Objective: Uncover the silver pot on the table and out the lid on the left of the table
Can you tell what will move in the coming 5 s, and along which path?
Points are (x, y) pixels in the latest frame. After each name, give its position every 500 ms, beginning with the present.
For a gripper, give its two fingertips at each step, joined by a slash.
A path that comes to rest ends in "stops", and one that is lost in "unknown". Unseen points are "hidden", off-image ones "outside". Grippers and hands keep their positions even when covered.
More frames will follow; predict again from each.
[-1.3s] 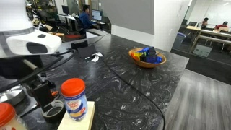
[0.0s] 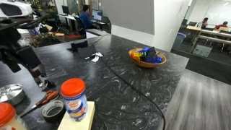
black two-finger gripper: (40, 84)/(17, 72) (42, 80)/(17, 72) (43, 76)/(17, 72) (36, 74)/(11, 73) (30, 72)/(4, 73) (26, 74)/(0, 76) (23, 79)/(0, 82) (21, 84)/(0, 88) (19, 87)/(0, 91) (16, 89)/(0, 92) (11, 90)/(2, 92)

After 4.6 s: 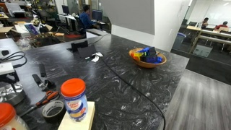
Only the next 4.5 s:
silver pot lid: (8, 92) (7, 92) (8, 90) (9, 83) (24, 76) (44, 72) (64, 71) (74, 78) (77, 87) (77, 87)
black two-finger gripper: (15, 90)/(0, 93) (10, 90)/(2, 92) (8, 89)/(4, 90) (9, 82)/(5, 84) (23, 75)/(19, 76) (44, 72)/(40, 72) (65, 71)/(61, 72) (75, 77)/(71, 78) (79, 86)/(74, 86) (83, 83)/(68, 84)

